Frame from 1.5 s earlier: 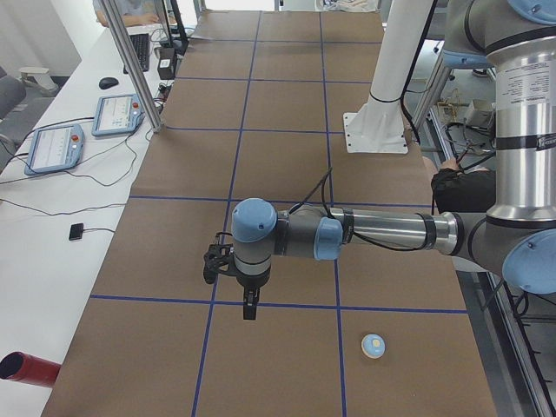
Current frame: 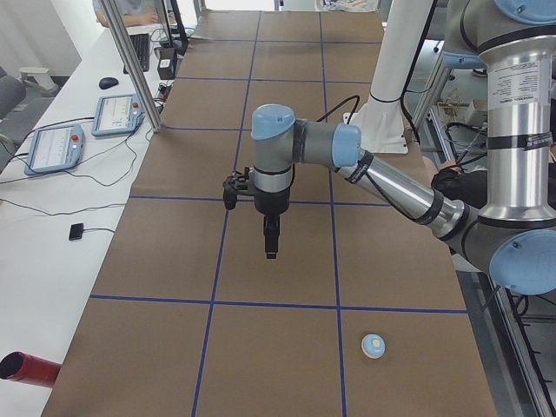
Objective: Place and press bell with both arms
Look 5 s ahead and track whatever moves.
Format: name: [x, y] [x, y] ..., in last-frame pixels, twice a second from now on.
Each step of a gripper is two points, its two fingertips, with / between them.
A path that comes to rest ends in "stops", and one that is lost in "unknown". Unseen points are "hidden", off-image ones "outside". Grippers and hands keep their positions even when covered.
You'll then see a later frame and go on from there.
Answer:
robot's left gripper: [271, 257]/[272, 232] [285, 234]/[278, 214] [299, 224]/[283, 210] [322, 231]/[299, 224] [349, 260]/[321, 259] [366, 285]/[336, 289] [374, 303]/[345, 308] [378, 326]/[349, 331] [385, 334]/[356, 338] [389, 339]/[360, 344] [391, 348]/[362, 353]

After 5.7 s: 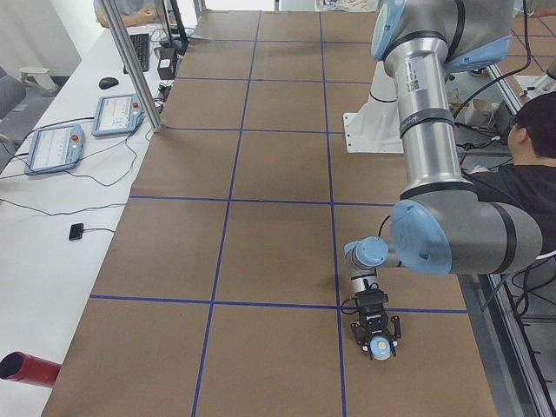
small blue bell: [380, 347] [353, 315] [325, 283] [287, 242] [238, 195] [207, 157] [212, 140] [224, 127] [236, 114] [239, 117] [241, 121]
robot's left gripper: [392, 357]/[372, 360] [403, 330]/[380, 333] [372, 301]/[351, 302] [280, 259]/[265, 255] [222, 198]/[216, 191] [200, 162]/[200, 152] [206, 141]/[209, 131] [213, 128]/[219, 119] [229, 118]/[234, 109] [231, 123]/[236, 114] [233, 127]/[238, 119]

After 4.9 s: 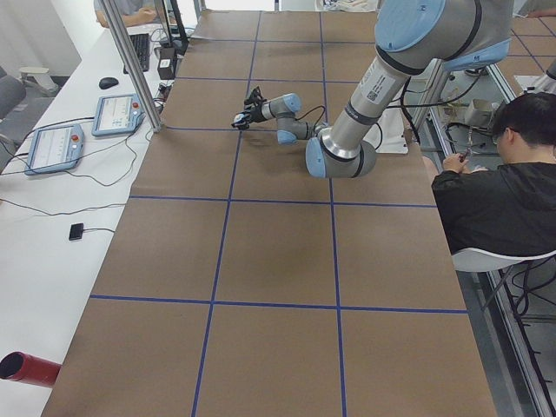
robot's left gripper: [233, 126]/[237, 117] [235, 128]/[240, 120] [236, 129]/[242, 118] [235, 118]/[243, 106] [215, 116]/[224, 106] [192, 141]/[203, 131] [185, 153]/[198, 142] [182, 166]/[195, 154] [175, 198]/[190, 183] [170, 235]/[189, 217] [175, 262]/[197, 242]
robot's right gripper: [277, 3]/outside [277, 3]/outside [277, 3]/outside [276, 3]/outside [272, 2]/outside [251, 14]/[249, 5] [235, 34]/[236, 29] [232, 55]/[232, 55] [235, 77]/[235, 77] [237, 95]/[237, 95] [236, 108]/[236, 108]

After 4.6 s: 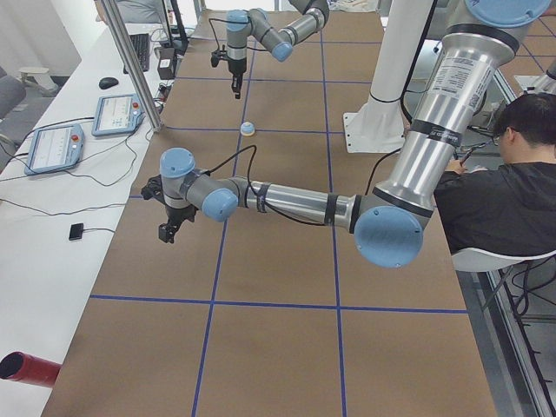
robot's left gripper: [172, 241]/[191, 223] [175, 265]/[198, 245] [177, 270]/[200, 250] [178, 271]/[201, 251] [179, 272]/[201, 251] [179, 272]/[201, 251] [179, 272]/[201, 251] [178, 272]/[201, 251] [188, 283]/[209, 261] [200, 291]/[219, 266] [211, 302]/[228, 275]
robot's right gripper: [236, 99]/[236, 99] [237, 111]/[237, 111] [239, 118]/[239, 118] [240, 122]/[240, 122] [243, 124]/[243, 124] [244, 125]/[244, 125] [243, 123]/[243, 123] [240, 100]/[240, 100] [244, 64]/[245, 59] [251, 40]/[250, 31] [270, 21]/[267, 13]

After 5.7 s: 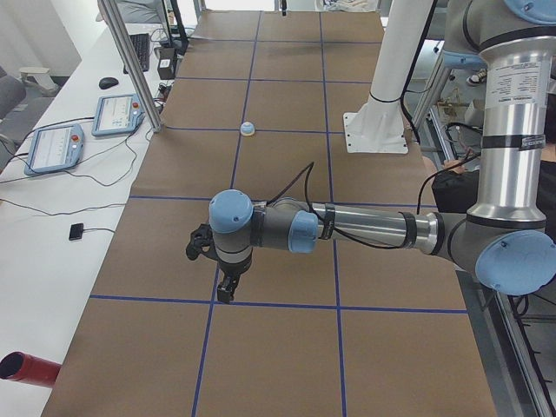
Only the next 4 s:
robot's left gripper: [230, 298]/[244, 268] [239, 307]/[251, 277] [244, 315]/[255, 285] stops

